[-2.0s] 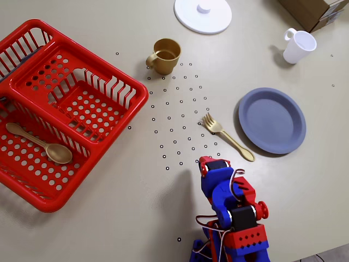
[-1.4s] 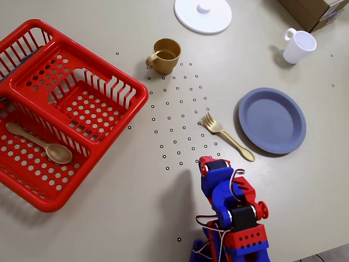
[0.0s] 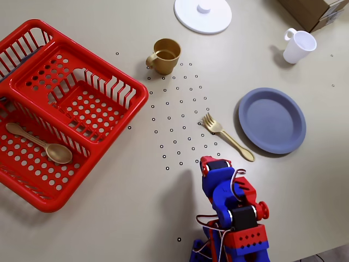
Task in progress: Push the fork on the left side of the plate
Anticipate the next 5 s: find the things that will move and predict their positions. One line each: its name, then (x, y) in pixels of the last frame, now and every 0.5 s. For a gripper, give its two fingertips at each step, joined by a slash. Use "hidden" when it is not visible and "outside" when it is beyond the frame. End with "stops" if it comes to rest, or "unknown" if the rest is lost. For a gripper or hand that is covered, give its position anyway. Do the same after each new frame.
gold plastic fork: (227, 136) (227, 136) (227, 136) (227, 136) (227, 136) hidden hidden hidden (231, 132) (234, 127) (234, 126)
red and blue gripper: (203, 158)/(201, 163) (199, 158)/(197, 163) (205, 148)/(203, 152) (211, 137)/(208, 141) (214, 138)/(212, 141) (211, 133)/(208, 136) (213, 128)/(210, 132) (216, 124)/(213, 127) (219, 119)/(215, 122) (225, 113)/(222, 116) (222, 111)/(219, 114)

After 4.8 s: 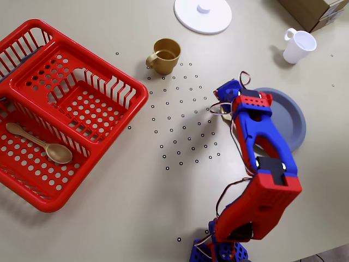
red and blue gripper: (227, 111)/(224, 114) (214, 111)/(211, 114) (220, 111)/(217, 114) (226, 111)/(222, 114) (236, 108)/(233, 110) (230, 96)/(227, 98) (218, 105)/(214, 106) (215, 108)/(211, 111) (210, 124)/(208, 128) (206, 140)/(204, 145) (206, 147)/(204, 151)

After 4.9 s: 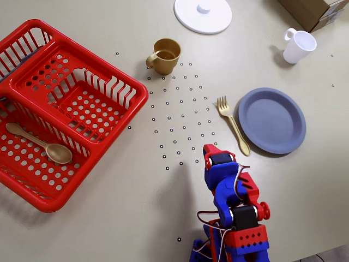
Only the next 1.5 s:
red and blue gripper: (206, 146)/(204, 150) (206, 150)/(204, 155) (207, 155)/(205, 159) (207, 158)/(205, 162)

